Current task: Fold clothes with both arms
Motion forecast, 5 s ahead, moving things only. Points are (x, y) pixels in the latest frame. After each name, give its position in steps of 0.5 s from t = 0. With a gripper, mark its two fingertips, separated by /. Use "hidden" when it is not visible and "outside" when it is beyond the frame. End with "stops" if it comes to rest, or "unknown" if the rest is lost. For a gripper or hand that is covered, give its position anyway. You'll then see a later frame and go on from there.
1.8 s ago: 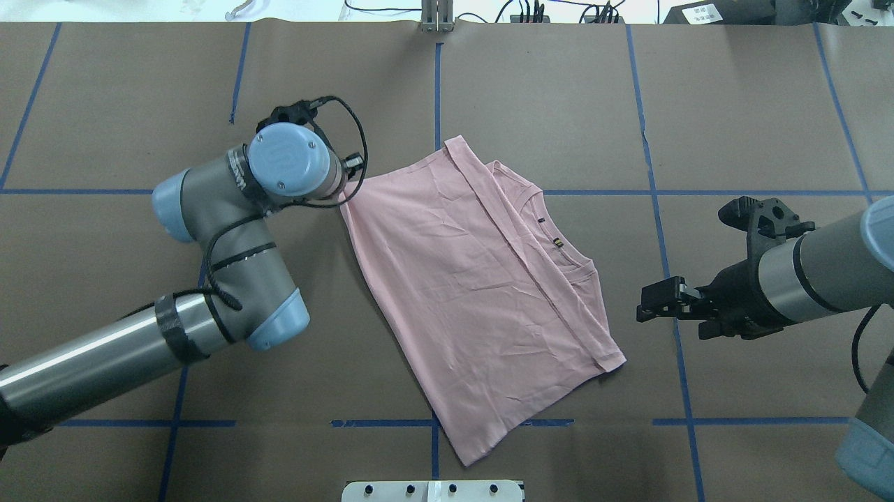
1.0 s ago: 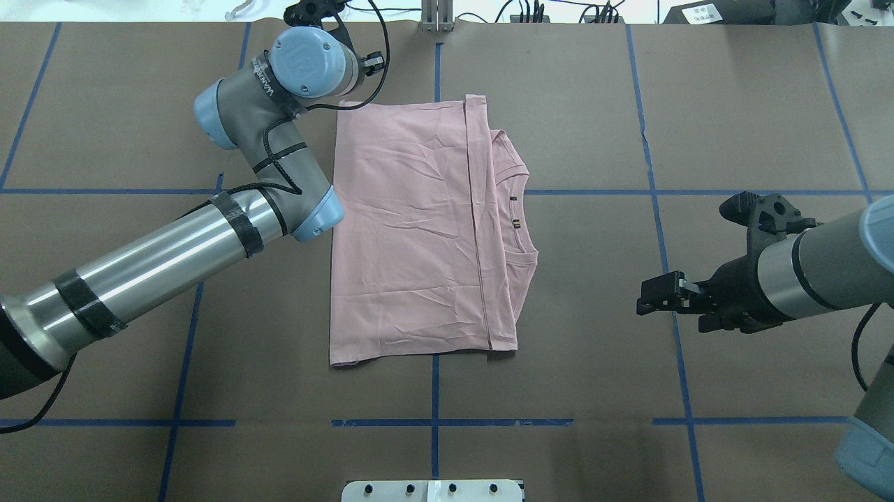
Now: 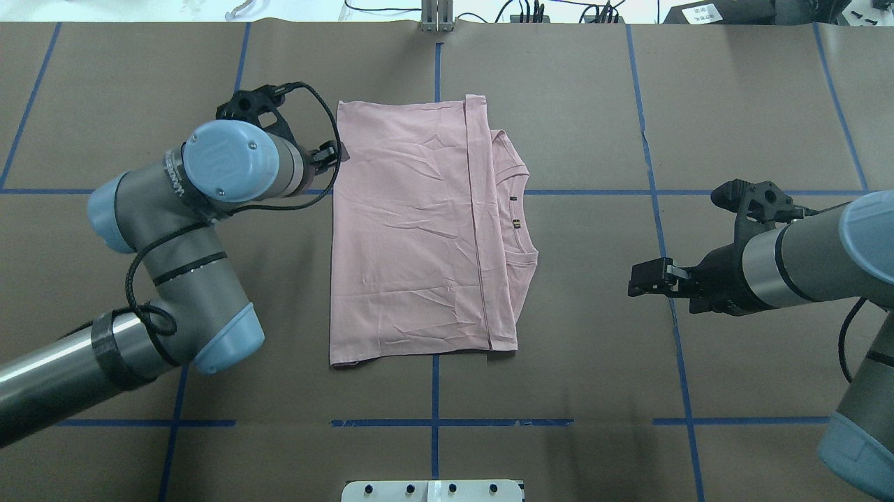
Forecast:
robot's left gripper: (286, 185)/(334, 164) (294, 304)/(339, 273) (310, 355)/(355, 323) (316, 371)/(361, 339) (325, 369)/(357, 346) (332, 361)/(351, 347) (345, 352)/(346, 351) stops
robot's right gripper: (631, 290)/(688, 305) (627, 286)/(683, 301) (624, 284)/(680, 299) (625, 281)/(681, 296) (625, 277)/(681, 292) (626, 275)/(682, 291) (626, 276)/(683, 291) (601, 274)/(655, 296) (543, 276)/(595, 301) (493, 278)/(543, 302) (486, 291)/(534, 314)

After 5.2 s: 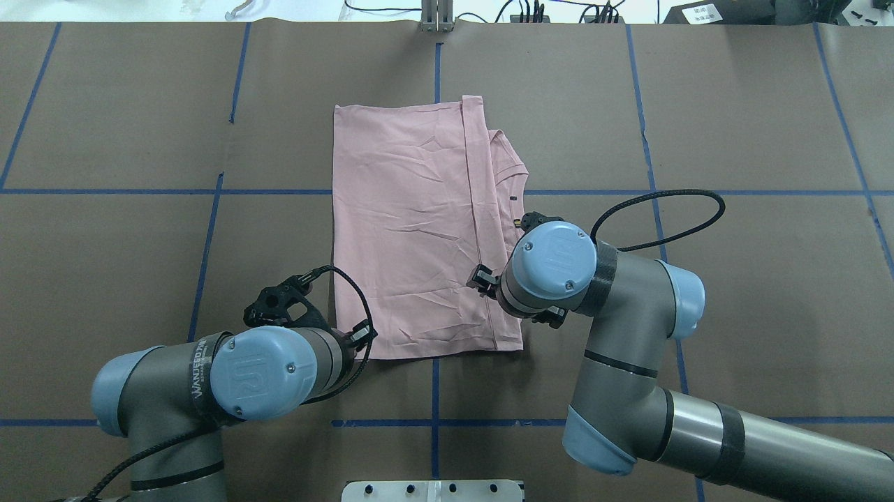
pink shirt: (427, 230) (427, 230) (427, 230) (427, 230) (428, 231) (430, 234) (435, 239) (440, 251) (442, 270) (443, 270) (446, 249)
robot's left gripper: (350, 350)/(351, 350) (350, 351)/(350, 351) (350, 351)/(351, 351) (349, 352)/(350, 351) (349, 351)/(350, 351) (349, 352)/(350, 351) (349, 351)/(350, 351) (352, 368)/(353, 368) (358, 404)/(359, 403) (362, 372)/(363, 372) (368, 320)/(369, 319)
robot's right gripper: (487, 295)/(535, 318) (491, 301)/(539, 323) (494, 304)/(539, 324) (496, 308)/(536, 326) (502, 314)/(526, 325) (512, 319)/(514, 321) (516, 319)/(518, 320) (518, 345)/(520, 346) (507, 365)/(509, 366) (513, 335)/(515, 336) (516, 301)/(518, 302)

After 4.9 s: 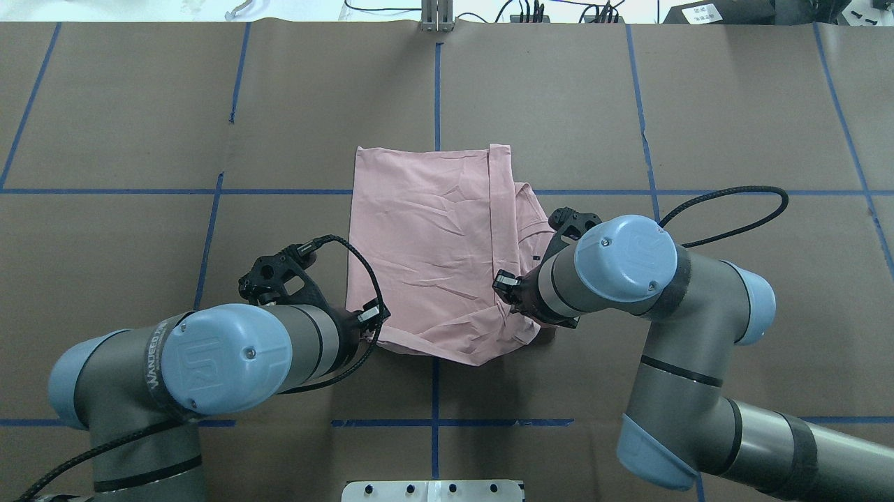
pink shirt: (446, 252) (448, 237) (450, 222) (452, 206) (454, 191) stops
robot's left gripper: (366, 329)/(367, 329) (369, 291)/(369, 290) (371, 200)/(372, 200) (354, 143)/(367, 132) (330, 136)/(370, 107) (239, 106)/(287, 85) (71, 85)/(136, 87) outside outside outside outside
robot's right gripper: (516, 309)/(518, 310) (517, 275)/(519, 277) (509, 196)/(511, 197) (501, 111)/(515, 119) (515, 64)/(558, 85) (632, 40)/(682, 53) (817, 80)/(873, 77) outside outside outside outside

